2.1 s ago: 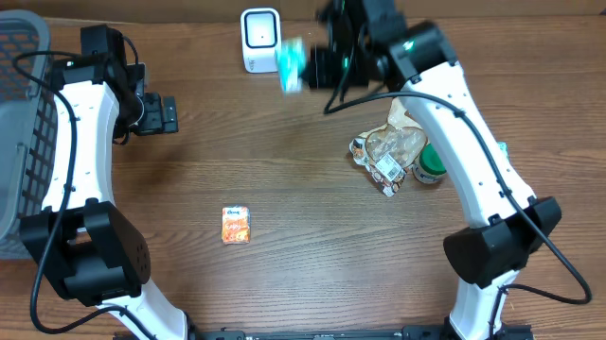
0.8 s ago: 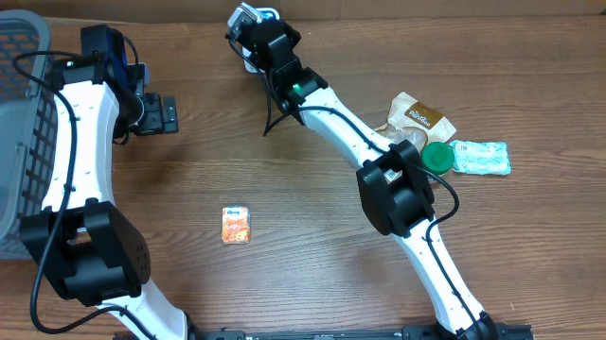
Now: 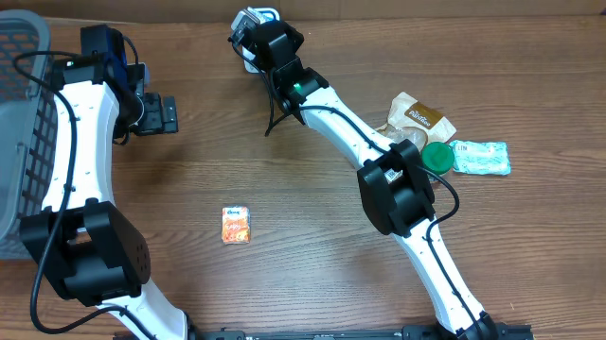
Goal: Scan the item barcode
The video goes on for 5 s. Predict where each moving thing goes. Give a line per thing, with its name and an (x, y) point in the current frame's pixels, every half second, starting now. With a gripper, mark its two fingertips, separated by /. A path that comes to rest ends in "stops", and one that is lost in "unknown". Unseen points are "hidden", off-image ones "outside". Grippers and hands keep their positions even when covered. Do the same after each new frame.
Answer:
teal tissue pack: (265, 21) hidden (305, 59) (387, 127) hidden hidden hidden (403, 153) stops
robot's right gripper: (272, 32)/(272, 32) (281, 38)/(281, 37) (326, 79)/(326, 79) (396, 134)/(397, 134) (390, 151)/(426, 150) (312, 156)/(344, 153) (240, 203)/(240, 203) (209, 241)/(209, 241) (222, 242)/(222, 242) (246, 241)/(246, 241) (293, 180)/(297, 179)

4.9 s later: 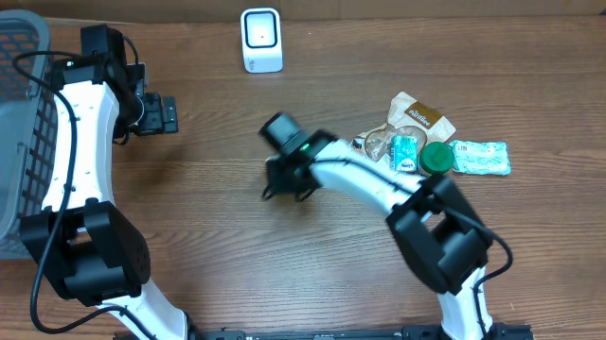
orange tissue pack: hidden (300, 159) (300, 159) (298, 195) (300, 203) (299, 202) (294, 199) (273, 142) (274, 128) (307, 84) hidden
robot's right gripper: (283, 188)/(286, 187) (303, 137)/(308, 137) (302, 142)/(306, 141) (278, 200)/(283, 198) (306, 202)/(317, 199) (306, 199)/(318, 198) (307, 200)/(307, 200) (275, 128)/(275, 128) (282, 120)/(282, 120) (326, 39)/(327, 39) outside

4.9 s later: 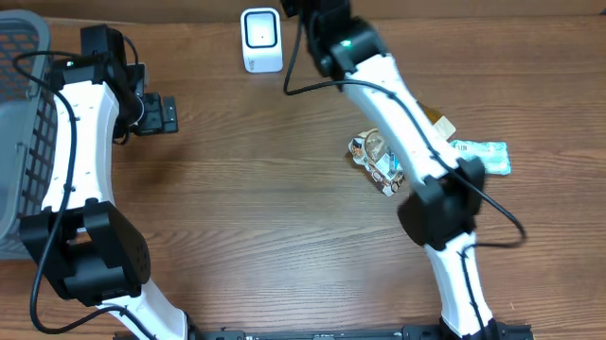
orange tissue pack: hidden hidden (268, 18) (269, 13) (316, 55) (395, 137) (412, 152) stops
robot's right gripper: outside (274, 16)/(274, 16) (265, 22)/(265, 22) (264, 20)/(264, 20) (347, 64)/(347, 64) (407, 133)/(408, 133) (401, 138)/(431, 136) (362, 112)/(418, 98) (392, 123)/(455, 105) (455, 91)/(528, 82) (456, 123)/(523, 108)

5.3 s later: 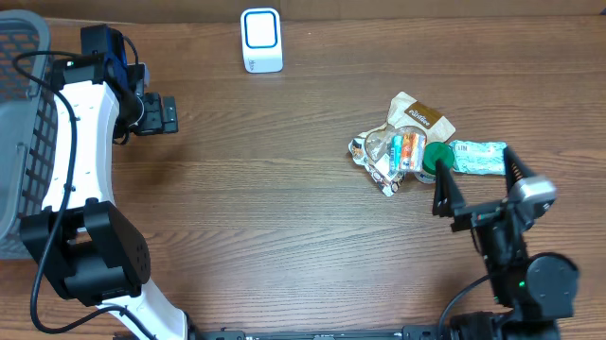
robot's left gripper: (126, 133)/(174, 126) (126, 133)/(174, 126) (126, 133)/(174, 126) (126, 133)/(174, 126) (126, 133)/(174, 126) (90, 113)/(150, 105) (97, 143)/(160, 136) (125, 175)/(183, 171) (139, 192)/(193, 188) (148, 201)/(200, 198) (148, 201)/(200, 198)
robot's right gripper: (437, 165)/(496, 151) (423, 192)/(475, 179) (415, 198)/(464, 186) stops

